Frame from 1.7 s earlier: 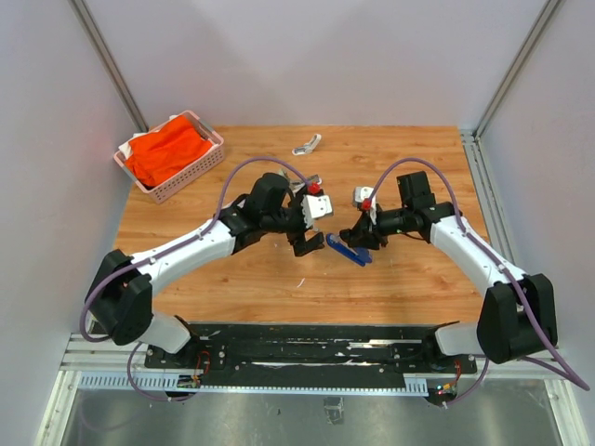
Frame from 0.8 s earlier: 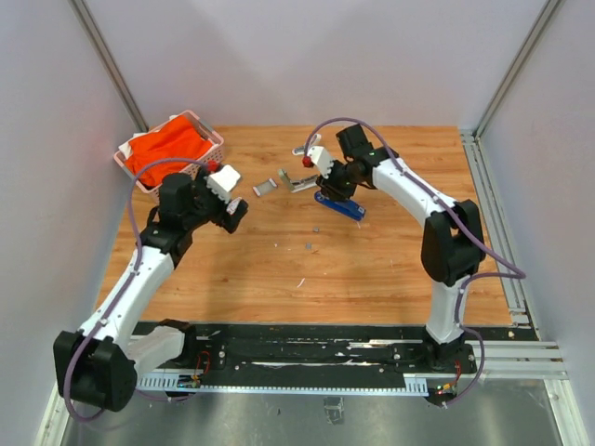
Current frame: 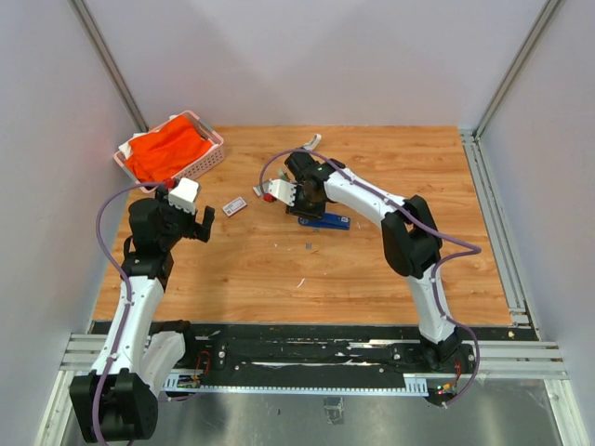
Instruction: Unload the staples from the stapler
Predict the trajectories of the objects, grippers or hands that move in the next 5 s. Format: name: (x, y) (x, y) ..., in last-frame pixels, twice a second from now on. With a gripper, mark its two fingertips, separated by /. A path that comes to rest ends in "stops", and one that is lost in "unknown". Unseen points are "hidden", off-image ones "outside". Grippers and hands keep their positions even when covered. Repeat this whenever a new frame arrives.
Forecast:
blue stapler: (324, 220) (324, 241) (322, 250) (347, 236) (343, 239) (341, 241) (340, 240) stops
small staple piece: (309, 246) (309, 251) (308, 262) stops
small staple piece: (316, 230) (315, 250) (314, 261) stops
robot's left gripper: (182, 202)/(214, 215) (182, 202)/(214, 215) (192, 202)/(221, 218) (247, 183)/(267, 207) (312, 194)/(319, 224) (324, 214)/(328, 240) (328, 217)/(332, 237) (331, 224)/(333, 233) (331, 227)/(332, 231) stops
robot's right gripper: (312, 220)/(313, 212) (311, 241)/(311, 233) (311, 248)/(312, 240) (344, 221)/(346, 213) (341, 233)/(343, 225) (338, 235)/(339, 227) (338, 234)/(339, 226) (338, 234)/(339, 226) (337, 232)/(338, 224) (333, 228)/(336, 217) (328, 228)/(330, 220)

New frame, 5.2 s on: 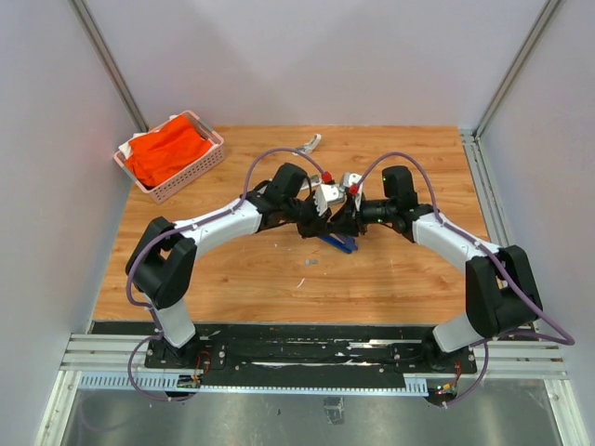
blue stapler: (337, 238) (341, 238) (342, 237) (344, 235) (346, 236) (346, 237) (345, 236) (344, 234) (343, 232) (341, 230) (339, 224)
robot's left gripper: (329, 229)/(330, 234) (328, 228)/(329, 232) (318, 224)/(320, 228) (314, 222)/(316, 227) (312, 222)/(314, 226) (313, 223)/(315, 227) (313, 220)/(315, 223) (311, 218)/(314, 222) (311, 215)/(313, 219) (313, 210)/(315, 214) (313, 208)/(315, 211)
robot's right gripper: (329, 227)/(331, 221) (345, 221)/(347, 216) (361, 222)/(363, 216) (376, 226)/(378, 221) (384, 236)/(386, 230) (386, 239)/(388, 235) (384, 242)/(387, 238) (362, 249)/(366, 226) (339, 246)/(342, 223) (332, 242)/(335, 219) (330, 232)/(335, 209)

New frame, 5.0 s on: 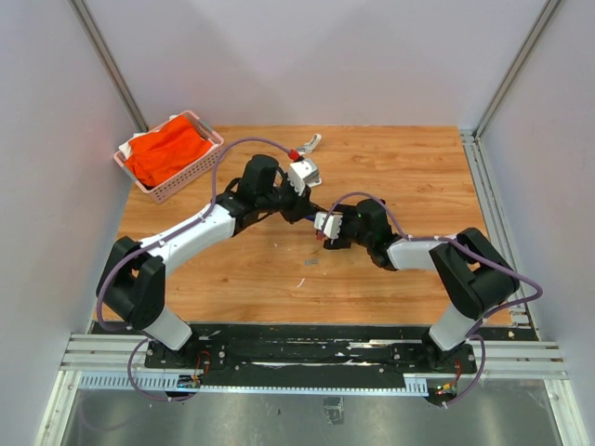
blue stapler: (339, 223) (339, 220) (338, 214) (337, 214) (335, 223) (330, 235) (328, 246) (329, 251) (330, 254) (332, 259) (329, 249)
robot's left gripper: (313, 207)/(316, 210) (312, 204)/(315, 208) (312, 200)/(315, 203) (298, 184)/(312, 198) (256, 173)/(279, 191) (214, 183)/(241, 196) (215, 183)/(241, 197) (216, 185)/(242, 199) (217, 187)/(243, 200) (222, 191)/(247, 205) (240, 205)/(262, 224)
robot's right gripper: (330, 231)/(335, 209) (331, 220)/(335, 207) (335, 215)/(339, 204) (339, 223)/(342, 211) (336, 231)/(337, 219) (332, 251)/(331, 242) (334, 267)/(333, 261) (332, 271)/(332, 267) (332, 271)/(333, 269) (331, 276)/(333, 275) (327, 268)/(327, 267)

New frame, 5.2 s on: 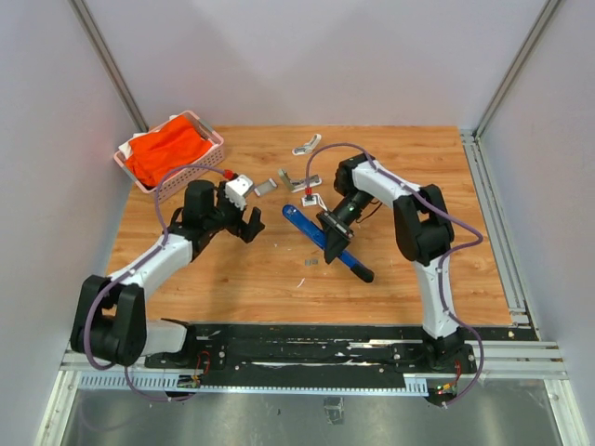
blue stapler: (327, 242) (324, 254) (325, 257) (330, 249) (332, 243) (336, 239) (335, 234) (332, 240) (340, 237) (353, 229) (354, 216)
small staple piece: (314, 261) hidden hidden (315, 249) stops
robot's left gripper: (243, 207)/(265, 225) (263, 209)/(283, 228) (263, 213)/(282, 232) (254, 203)/(276, 222) (258, 211)/(278, 228) (262, 212)/(282, 232) (258, 213)/(279, 231) (259, 218)/(279, 236) (253, 213)/(274, 231) (239, 202)/(263, 218) (238, 202)/(263, 218)
robot's right gripper: (327, 262)/(326, 260) (326, 276)/(323, 272) (327, 274)/(326, 273) (332, 265)/(331, 263) (331, 260)/(329, 257) (335, 255)/(335, 254) (335, 249)/(332, 245) (330, 263)/(330, 262) (334, 254)/(333, 251) (355, 242)/(356, 233) (354, 216)/(355, 207)

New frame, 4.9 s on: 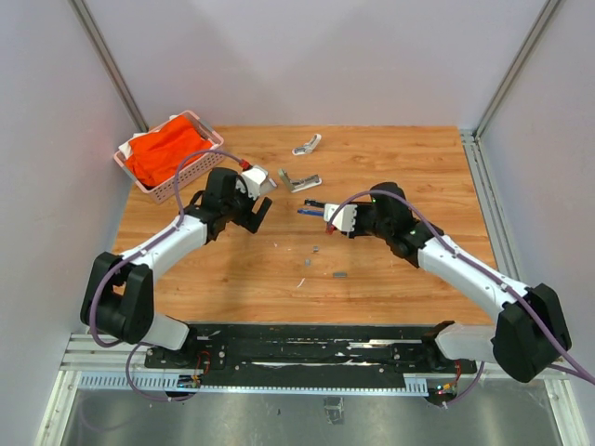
robot's left gripper: (238, 202)/(263, 218) (237, 198)/(262, 215) (235, 193)/(260, 210) (240, 183)/(264, 205) (261, 183)/(278, 213) (272, 198)/(282, 231) (275, 189)/(288, 222) (280, 180)/(294, 213) (301, 185)/(308, 218) (312, 196)/(314, 225) (314, 203)/(315, 217)
robot's right gripper: (354, 216)/(355, 206) (355, 212)/(353, 205) (364, 188)/(362, 185) (361, 190)/(360, 188) (353, 201)/(353, 200) (349, 204)/(348, 203) (352, 191)/(351, 190) (351, 193)/(350, 191) (350, 196)/(349, 193) stops

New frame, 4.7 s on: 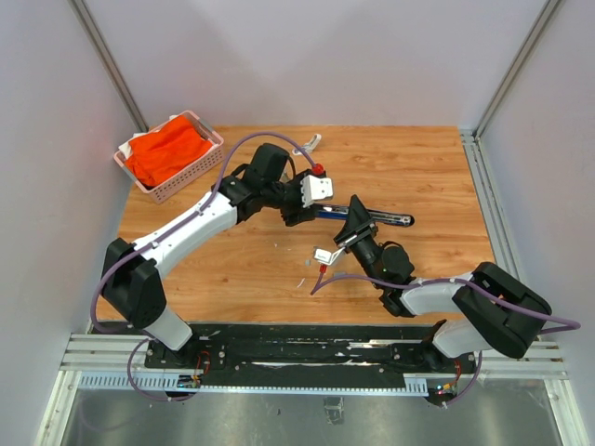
blue stapler: (353, 215) (354, 214) (351, 212) (345, 207) (340, 209) (335, 211) (335, 212) (335, 211) (334, 208) (334, 204) (335, 201)
robot's left gripper: (313, 197)/(315, 218) (315, 208)/(317, 219) (313, 207)/(316, 219) (311, 207)/(314, 218) (308, 209)/(312, 219) (306, 212)/(310, 222) (305, 211)/(309, 222) (304, 212)/(308, 222) (304, 209)/(308, 219) stops
robot's right gripper: (351, 199)/(350, 195) (354, 199)/(353, 195) (353, 202)/(352, 196) (352, 203)/(352, 195) (347, 205)/(346, 195) (345, 209)/(342, 198) (347, 212)/(344, 196) (349, 218)/(348, 200) (364, 212)/(368, 193) (388, 192)/(405, 172) (382, 179)/(402, 166)

